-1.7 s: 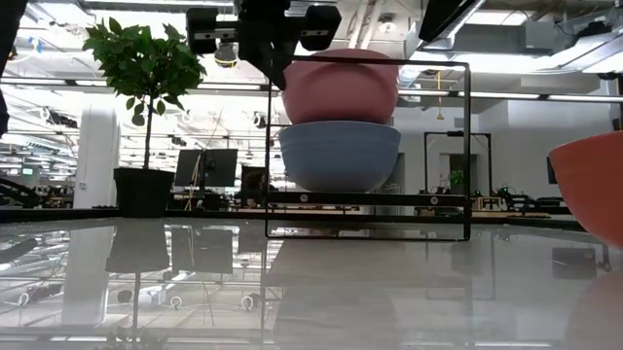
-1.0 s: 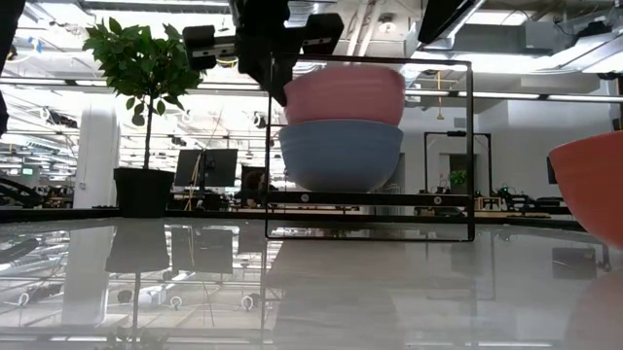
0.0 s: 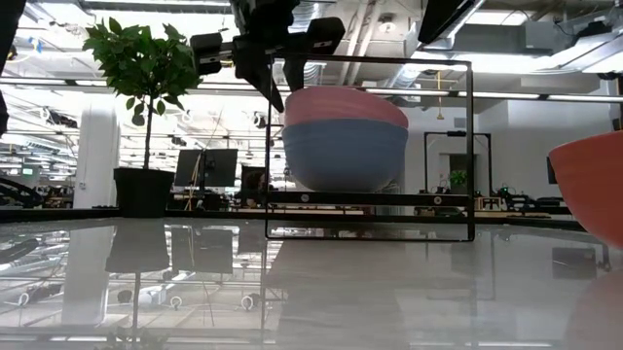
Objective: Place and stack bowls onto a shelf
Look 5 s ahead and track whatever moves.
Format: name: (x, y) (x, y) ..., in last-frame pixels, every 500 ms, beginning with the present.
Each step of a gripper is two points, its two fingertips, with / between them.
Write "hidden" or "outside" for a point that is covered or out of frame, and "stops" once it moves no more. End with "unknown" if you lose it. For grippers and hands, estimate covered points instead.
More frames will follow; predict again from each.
orange bowl: (617, 190) (617, 190) (617, 190) (617, 190) (617, 190) (617, 190) (617, 190) (612, 172) (528, 92) (413, 3) (377, 20)
robot's left gripper: (298, 107)/(283, 110) (288, 111)/(272, 115) (287, 85)/(287, 85) (288, 108)/(288, 108) (266, 2)/(266, 2) (248, 11)/(240, 8) (245, 17)/(233, 12) (245, 17)/(234, 12) (244, 18)/(233, 12) outside outside
robot's right gripper: (422, 44)/(427, 45) (422, 44)/(427, 45) (422, 44)/(427, 45) (422, 43)/(428, 46) (507, 81)/(514, 93) (603, 132)/(597, 140) outside outside (576, 33)/(573, 38) outside (373, 41)/(373, 43)

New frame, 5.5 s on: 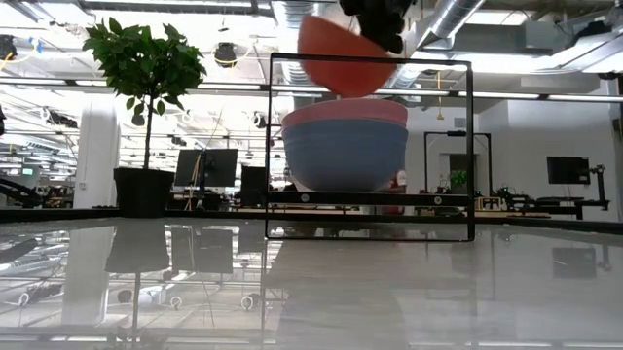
orange bowl: (346, 59) (330, 67) (326, 70) (315, 84) (312, 85) (312, 83) (311, 84) (308, 81) (301, 78) (292, 74) (284, 71)
robot's left gripper: outside (292, 15)/(298, 10) (288, 38)/(295, 36) (283, 46)/(289, 46) (276, 52)/(284, 51) (275, 51)/(283, 49) (283, 38)/(290, 33) (272, 62)/(280, 61) (270, 51)/(277, 53) (270, 49)/(271, 50) (270, 50)/(270, 50)
robot's right gripper: (355, 69)/(356, 71) (351, 67)/(352, 68) (345, 64)/(347, 65) (335, 82)/(336, 82) (332, 81)/(334, 81) (331, 78)/(333, 78) (335, 80)/(337, 79) (329, 75)/(331, 75) (326, 72)/(328, 72) (322, 68)/(324, 68) (313, 62)/(327, 63)

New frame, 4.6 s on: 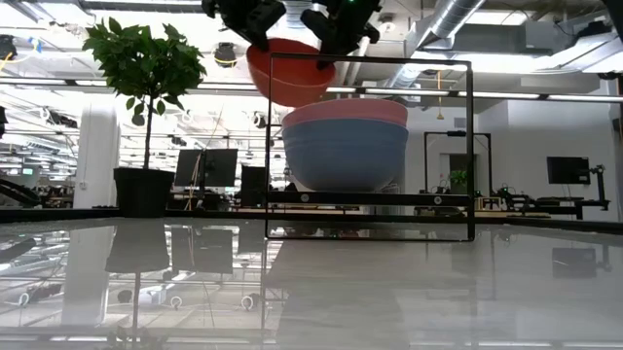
orange bowl: (290, 73) (282, 70) (290, 52) (304, 52) (316, 68) (326, 76) (335, 82) (333, 97) (333, 131) stops
robot's left gripper: (269, 49)/(270, 49) (266, 50)/(266, 50) (259, 55)/(259, 55) (284, 76)/(284, 76) (295, 99)/(295, 99) (306, 96)/(306, 96) (313, 113)/(313, 113) (315, 113)/(315, 112) (320, 112)/(326, 104) (306, 89)/(312, 82) (317, 89)/(317, 89)
robot's right gripper: (320, 67)/(323, 67) (319, 56)/(333, 57) (380, 11)/(393, 18) (395, 27)/(408, 32) (397, 38)/(410, 41) (397, 39)/(410, 42) (397, 39)/(410, 42) (397, 39)/(410, 42) (397, 39)/(410, 42) (399, 40)/(412, 43) (402, 41)/(414, 44)

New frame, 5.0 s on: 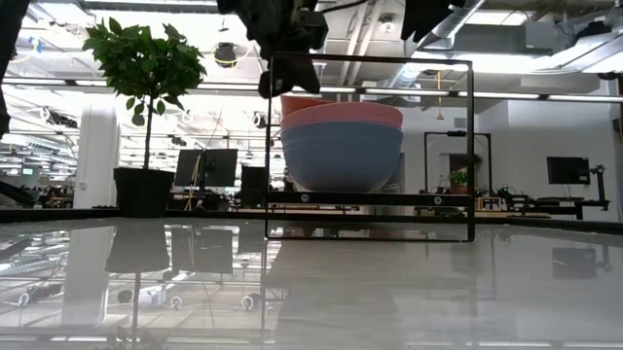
robot's left gripper: (317, 89)/(317, 89) (314, 110)/(314, 110) (314, 109)/(314, 109) (311, 112)/(311, 112) (310, 112)/(310, 112) (311, 112)/(311, 112) (311, 112)/(311, 112) (307, 92)/(307, 92) (291, 57)/(291, 51) (288, 57)/(286, 43) (288, 57)/(287, 42)
robot's right gripper: (402, 41)/(414, 44) (406, 43)/(419, 46) (383, 60)/(395, 66) (355, 87)/(364, 94) (359, 105)/(363, 108) (354, 105)/(358, 108) (351, 112)/(355, 115) (380, 86)/(383, 90) (607, 101)/(602, 116) outside outside

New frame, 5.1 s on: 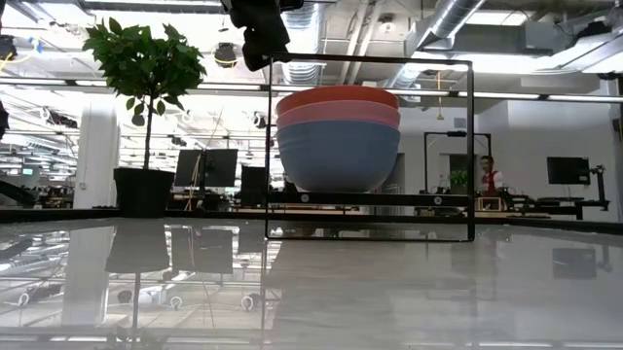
dark green bowl: hidden hidden hidden hidden (461, 130) (413, 72) (384, 40) (376, 36) (368, 31) (353, 37) (314, 34)
robot's left gripper: (288, 57)/(287, 42) (288, 66)/(287, 53) (287, 69)/(287, 57) (288, 69)/(288, 57) (303, 69)/(304, 60) (330, 46)/(335, 41) (338, 31)/(344, 27) (338, 27)/(345, 24) (335, 29)/(335, 29) (325, 43)/(325, 43) (292, 28)/(292, 28)
robot's right gripper: outside outside outside outside (519, 129)/(522, 128) (437, 49)/(440, 49) (417, 29)/(419, 29) (412, 25)/(415, 25) (402, 24)/(409, 23) (382, 19)/(405, 20) outside

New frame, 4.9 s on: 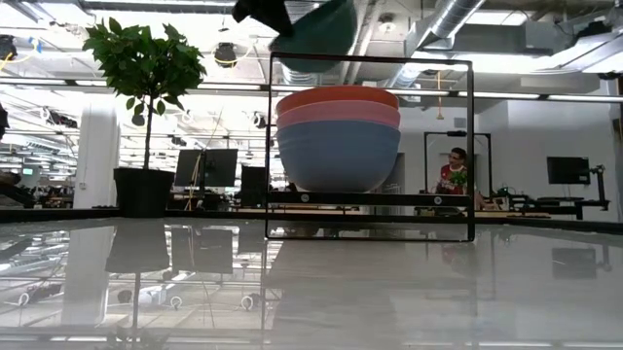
dark green bowl: (315, 34) (308, 32) (319, 43) (331, 53) (338, 49) (336, 55) (336, 70) (338, 83) (339, 98) (338, 111) (339, 114)
robot's left gripper: (293, 36)/(293, 36) (288, 48)/(288, 47) (297, 55)/(297, 55) (297, 73)/(297, 73) (298, 68)/(298, 68) (293, 75)/(293, 75) (288, 91)/(288, 91) (291, 98)/(291, 98) (291, 109)/(291, 109) (284, 114)/(297, 106) (280, 88)/(299, 69)
robot's right gripper: outside (401, 3)/(424, 9) (433, 35)/(457, 37) (437, 44)/(461, 45) (441, 46)/(464, 45) stops

